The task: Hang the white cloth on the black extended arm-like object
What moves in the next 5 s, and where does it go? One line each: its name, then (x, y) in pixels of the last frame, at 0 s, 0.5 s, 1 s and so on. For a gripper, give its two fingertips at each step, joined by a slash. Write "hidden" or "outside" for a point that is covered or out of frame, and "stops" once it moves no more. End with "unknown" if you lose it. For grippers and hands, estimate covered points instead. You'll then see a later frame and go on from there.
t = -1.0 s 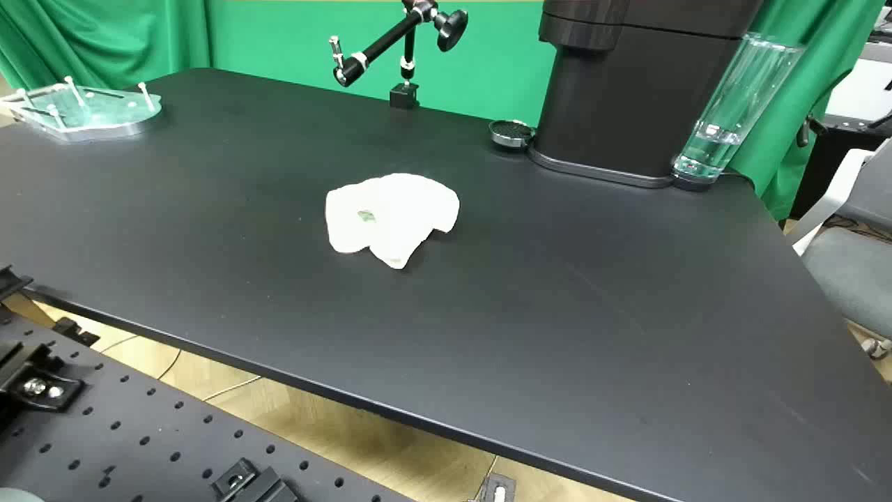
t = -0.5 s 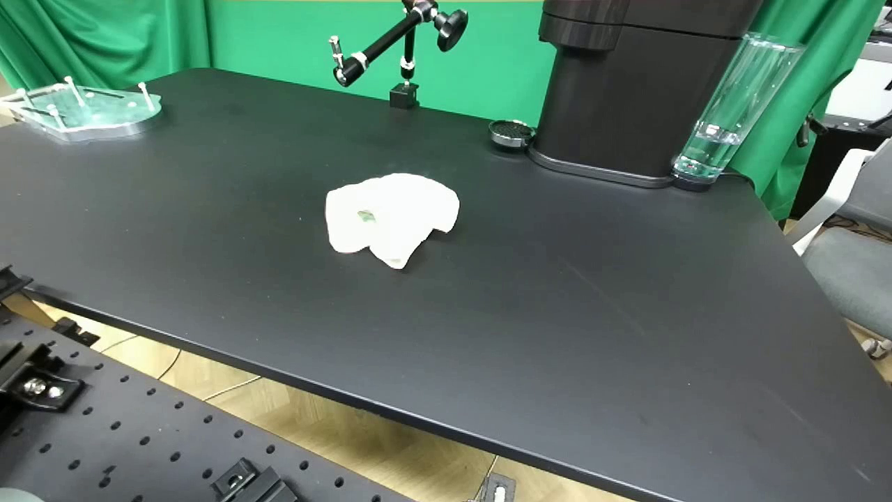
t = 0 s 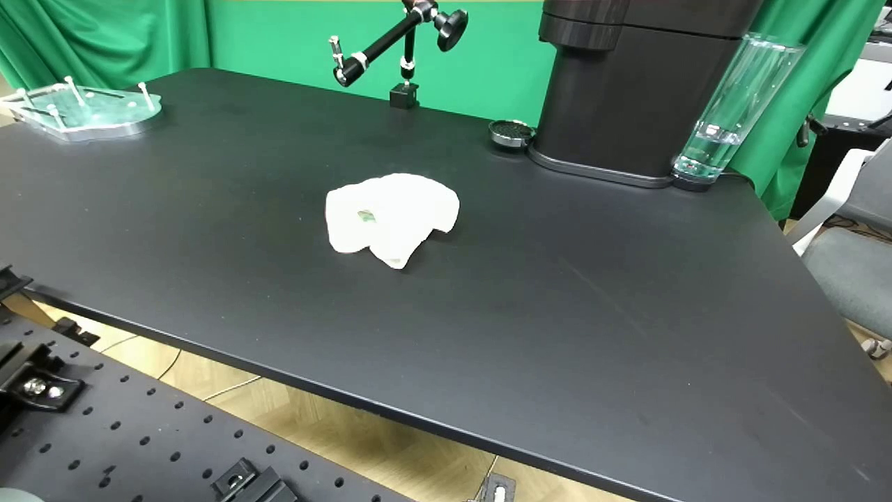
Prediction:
white cloth: (392, 216) (392, 216) (392, 216) (392, 216) (392, 216) (392, 216) (391, 217) (391, 217) (390, 217) (390, 215) (393, 178)
gripper: outside outside outside (418, 12)/(333, 17) (422, 129)/(349, 126) (413, 149)/(342, 144) (407, 183)/(338, 177) (432, 189)/(369, 182) (418, 200)/(372, 190) (404, 192)/(388, 188) (406, 150)/(405, 150)

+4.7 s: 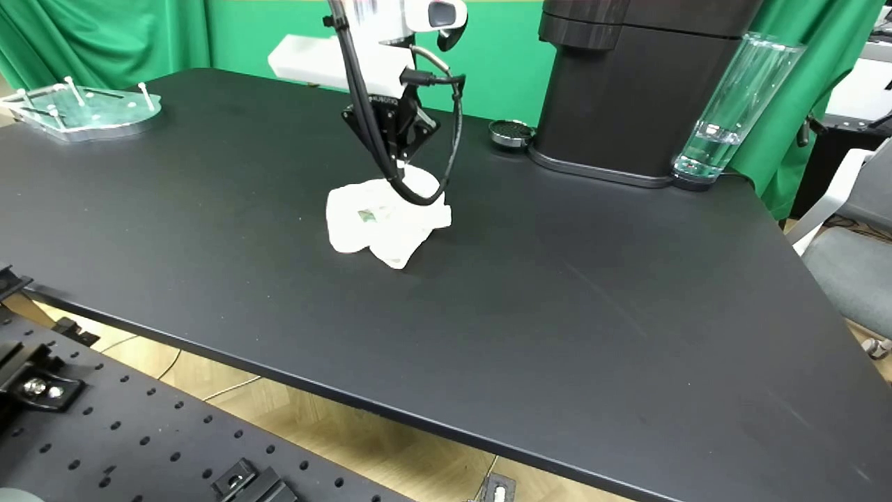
white cloth: (390, 213) (396, 147) (390, 84) (358, 50) (345, 48) (360, 68) (385, 89) (388, 91) (374, 82) (359, 81) (353, 86)
gripper: (400, 179)/(398, 179) (402, 104)/(401, 104) outside outside outside outside (415, 17)/(414, 17) (396, 12)/(395, 12) (316, 1)/(316, 1) (275, 25)/(274, 25) (268, 67)/(267, 67)

